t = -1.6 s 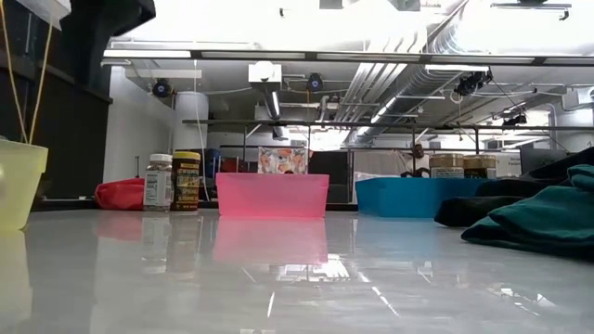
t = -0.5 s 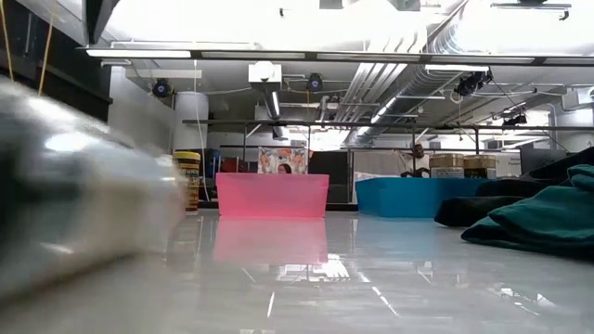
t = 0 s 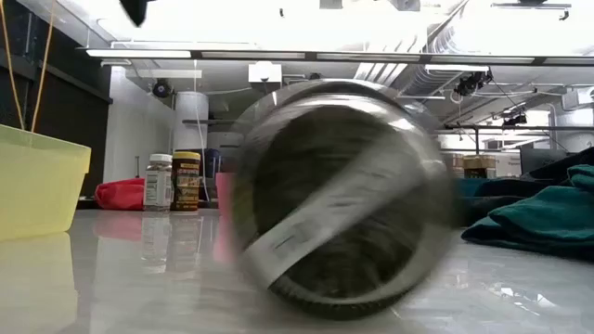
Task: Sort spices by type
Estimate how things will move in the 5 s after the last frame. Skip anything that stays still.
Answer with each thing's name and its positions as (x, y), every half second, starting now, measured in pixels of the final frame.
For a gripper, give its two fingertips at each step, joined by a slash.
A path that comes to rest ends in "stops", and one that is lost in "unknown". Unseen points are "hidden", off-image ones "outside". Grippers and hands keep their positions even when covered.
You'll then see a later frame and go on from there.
glass spice jar with gold lid: (342, 198) (456, 201) (547, 204) (537, 206) (513, 204) (510, 203) (405, 92) (343, 37) (304, 20) (277, 20) (253, 10)
robot's left gripper: (136, 28)/outside outside (162, 1)/outside (162, 2)/outside outside outside outside outside (267, 4)/(235, 16) (223, 39)/(211, 12) (224, 15)/outside
robot's right gripper: outside (438, 49)/(535, 97) (520, 216)/outside (497, 234)/(591, 229) (441, 218)/(519, 216) (377, 240)/(483, 246) (326, 114)/(366, 138) outside/(297, 20) outside/(285, 22) outside/(259, 7) outside/(258, 9)

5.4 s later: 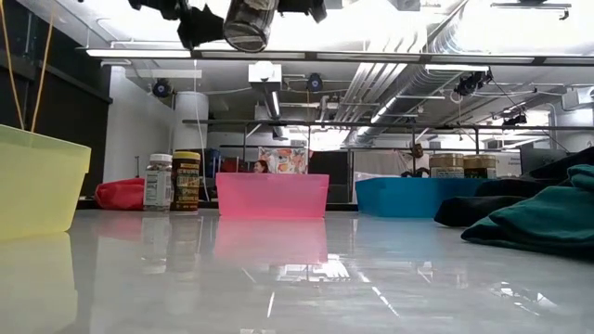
glass spice jar with gold lid: (252, 10) (239, 3) (235, 20) (236, 43) (244, 38) (256, 61) (267, 66) (278, 65) (300, 75) (340, 107) (382, 144)
robot's left gripper: (246, 32)/outside (266, 22)/outside (252, 41)/(250, 17) (246, 68)/(244, 58) (255, 50)/(252, 38) (268, 90)/(269, 83) (275, 88)/(277, 79) (287, 84)/(290, 75) (274, 89)/(278, 75) (212, 103)/(222, 78) (205, 91)/(223, 67)
robot's right gripper: outside/(254, 7) outside outside outside outside/(283, 6) outside/(283, 16) (277, 24)/(290, 52) (274, 31)/(282, 58) (283, 40)/(290, 59) (367, 115)/(373, 118) (394, 152)/(412, 154)

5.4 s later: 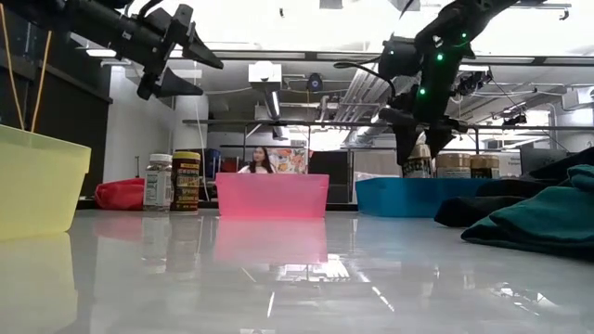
dark seasoning jar with yellow lid: (186, 182) (186, 182) (186, 182) (186, 182) (186, 182) (186, 182) (188, 182) (190, 178) (227, 149) (253, 163) (254, 182)
robot's left gripper: (204, 91)/(222, 68) (208, 89)/(224, 65) (192, 63)/(202, 35) (194, 88)/(208, 72) (199, 132)/(210, 126) (182, 158)/(200, 155) (176, 169)/(197, 168) (188, 173)/(199, 172) (229, 121)/(237, 117) (252, 161)/(260, 160) (250, 168)/(263, 167)
robot's right gripper: (400, 165)/(421, 166) (399, 165)/(430, 169) (389, 111)/(417, 114) (349, 54)/(377, 76) (350, 52)/(374, 74) (352, 53)/(373, 74) (354, 54)/(374, 74) (354, 54)/(374, 74) (354, 54)/(375, 74) (351, 55)/(377, 75) (347, 53)/(374, 74)

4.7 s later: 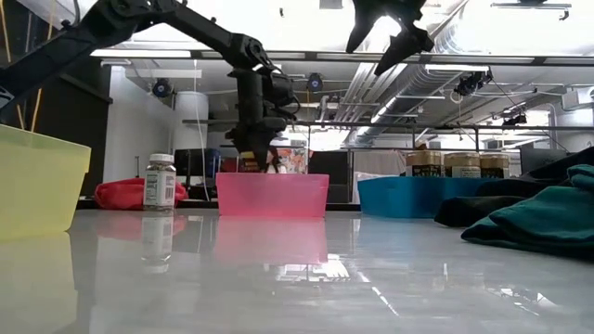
robot's left gripper: (249, 168)/(258, 167) (251, 169)/(266, 166) (253, 118)/(270, 110) (272, 38)/(280, 6) (244, 9)/outside (239, 2)/outside outside outside outside (226, 31)/outside (211, 60)/(224, 33)
robot's right gripper: (349, 53)/(375, 74) (347, 53)/(374, 74) (375, 54)/(396, 75) outside outside outside outside outside outside outside (333, 86)/(345, 96)

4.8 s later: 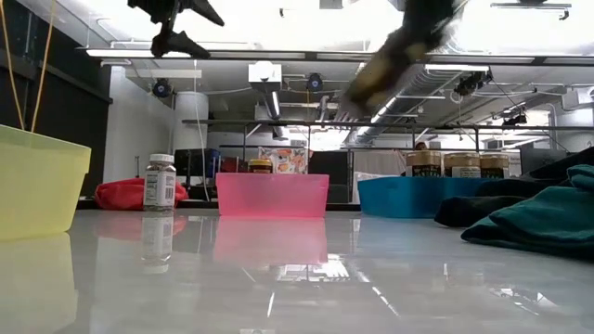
dark seasoning jar with yellow lid: (381, 78) (316, 135) (303, 157) (305, 173) (305, 186) (305, 186) (305, 186) (305, 186) (300, 187) (291, 187) (286, 187)
robot's left gripper: (210, 56)/(223, 28) (213, 58)/(224, 31) (212, 62)/(226, 39) (220, 98)/(238, 80) (220, 93)/(237, 74) (212, 87)/(227, 69) (204, 72)/(219, 52) stops
robot's right gripper: (387, 62)/(390, 74) (315, 125)/(330, 132) (303, 147)/(314, 148) (308, 173)/(319, 173) (293, 166)/(309, 166) (320, 135)/(328, 138) (325, 159)/(325, 159) (320, 172)/(320, 172) (309, 172)/(309, 172) (300, 177)/(300, 177) (288, 172)/(288, 172)

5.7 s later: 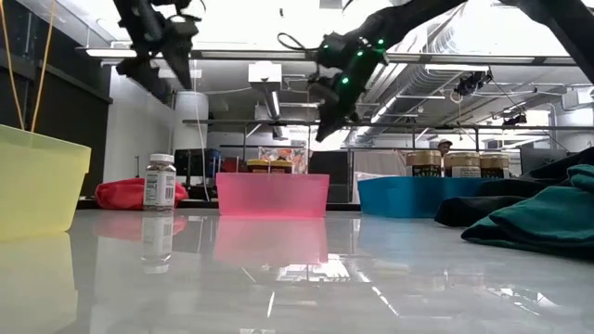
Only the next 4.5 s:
clear spice jar with white lid: (159, 183) (159, 183) (159, 183) (163, 182) (191, 120) (128, 57) (58, 79) (7, 119) (10, 142) (6, 149)
robot's left gripper: (166, 102)/(188, 91) (155, 142)/(181, 142) (151, 172)/(180, 169) (158, 174)/(173, 173) (184, 124)/(193, 118) (149, 50)/(144, 33) outside (20, 117)/outside (28, 132)/outside (26, 120)/outside
robot's right gripper: (316, 141)/(316, 141) (319, 130)/(319, 130) (318, 129)/(318, 129) (321, 128)/(321, 128) (355, 51)/(355, 51) outside outside stops

